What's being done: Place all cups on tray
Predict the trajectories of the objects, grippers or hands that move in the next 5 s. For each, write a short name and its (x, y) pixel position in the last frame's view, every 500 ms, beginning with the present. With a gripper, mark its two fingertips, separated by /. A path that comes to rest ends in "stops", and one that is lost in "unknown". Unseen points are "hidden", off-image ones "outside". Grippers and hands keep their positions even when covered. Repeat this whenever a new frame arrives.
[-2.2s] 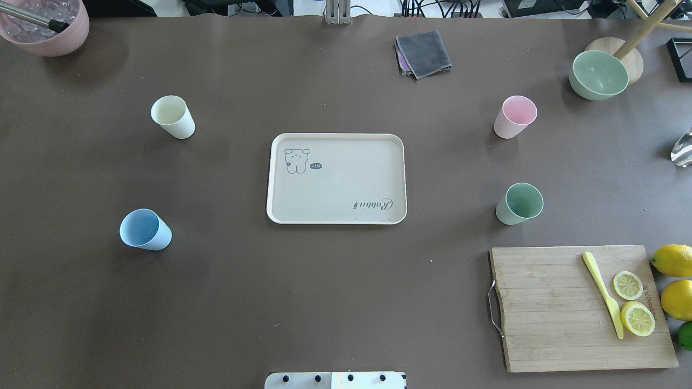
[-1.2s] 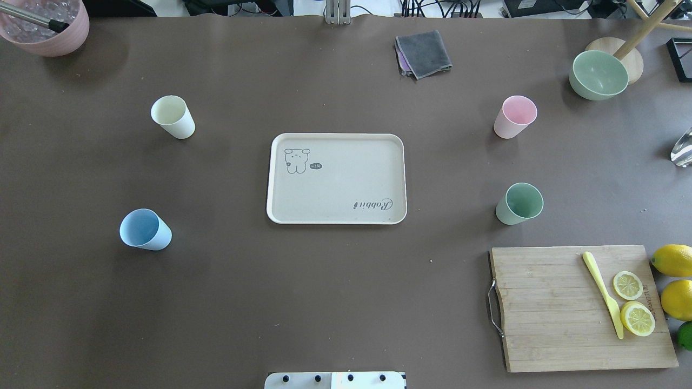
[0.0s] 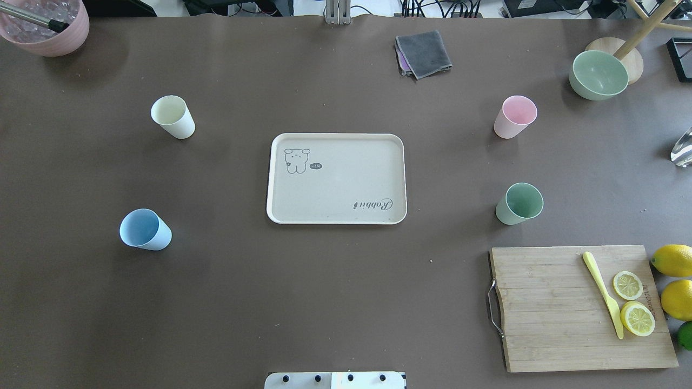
green cup: (519, 204) (519, 204) (519, 204) (519, 204) (519, 204) (519, 204) (511, 205) (467, 186) (426, 186) (387, 192) (380, 189)
blue cup: (145, 230) (145, 230) (145, 230) (145, 230) (145, 230) (145, 230) (145, 230) (145, 230) (145, 230) (145, 230) (186, 209)
robot's left gripper: outside outside outside outside outside outside outside (36, 192)/(76, 188) (90, 213)/(128, 212) (120, 222)/(143, 222) (173, 207)/(175, 207)
robot's right gripper: outside outside (649, 174)/(684, 173) (579, 187)/(613, 190) (535, 197)/(570, 200) (520, 207)/(553, 209) (522, 208)/(527, 208) (473, 188)/(474, 188) (410, 192)/(411, 193) (397, 200)/(399, 200) (394, 196)/(395, 196)

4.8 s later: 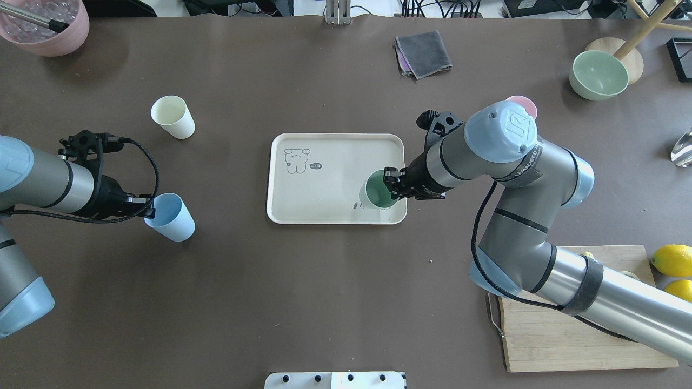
blue cup: (170, 217) (224, 194) (289, 181) (292, 184) (295, 187) stops
pink cup: (516, 117) (516, 117) (516, 117) (516, 117) (516, 117) (516, 117) (508, 117) (469, 119) (411, 127) (381, 142) (375, 146)
cream cup: (173, 117) (173, 117) (173, 117) (173, 117) (173, 117) (173, 117) (173, 117) (173, 117) (173, 117) (181, 117) (224, 127)
robot's left gripper: (152, 217)/(154, 217) (224, 184)/(225, 184) (272, 180)/(273, 180) (277, 179)/(291, 178) (237, 145)/(279, 140) (177, 118)/(219, 116) (119, 118)/(162, 120) (111, 115)/(154, 116) (133, 108)/(169, 109) (161, 119)/(175, 119) (210, 103)/(211, 103)
robot's right gripper: (394, 197)/(395, 197) (394, 194)/(402, 196) (408, 165)/(445, 177) (475, 127)/(513, 135) (510, 114)/(548, 120) (517, 110)/(553, 116) (520, 119)/(537, 122) (480, 123)/(481, 123) (427, 131)/(429, 131) (396, 148)/(397, 148) (381, 149)/(389, 151)

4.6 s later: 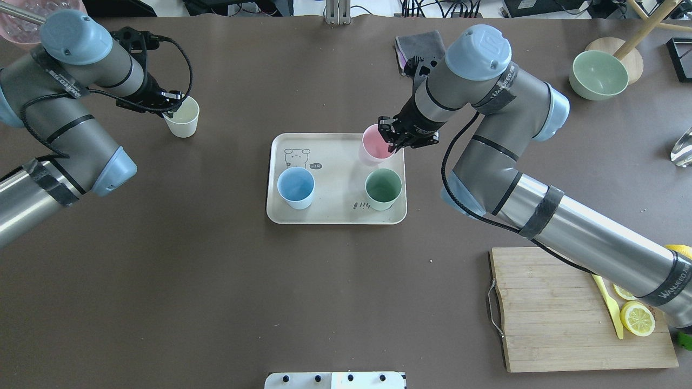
cream cup: (182, 117) (230, 129) (278, 141) (303, 149) (305, 154) stops
robot's left gripper: (165, 118)/(176, 118) (217, 103)/(219, 103) (272, 133)/(273, 133) (292, 156)/(297, 156) (223, 133)/(262, 134) (65, 108)/(108, 119) outside outside outside outside outside
robot's right gripper: (393, 149)/(394, 150) (380, 148)/(391, 150) (399, 120)/(435, 129) (432, 118)/(468, 126) (483, 104)/(518, 111) (585, 99)/(620, 99) (661, 109)/outside (686, 114)/outside (678, 117)/outside (681, 119)/outside outside

